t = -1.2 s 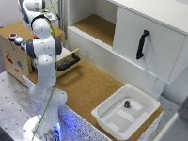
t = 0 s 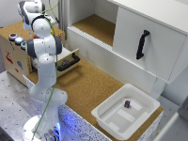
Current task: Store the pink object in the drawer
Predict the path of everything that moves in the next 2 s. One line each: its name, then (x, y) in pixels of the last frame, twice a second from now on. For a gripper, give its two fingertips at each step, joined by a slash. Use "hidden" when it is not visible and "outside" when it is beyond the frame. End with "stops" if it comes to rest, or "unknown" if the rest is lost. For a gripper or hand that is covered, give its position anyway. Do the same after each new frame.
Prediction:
pink block: (37, 37) (37, 37) (38, 36) hidden (48, 42)
gripper: (43, 32)/(33, 34) (42, 33)/(35, 34) (41, 31)/(38, 32) (44, 30)/(41, 30) (50, 37)/(46, 38)

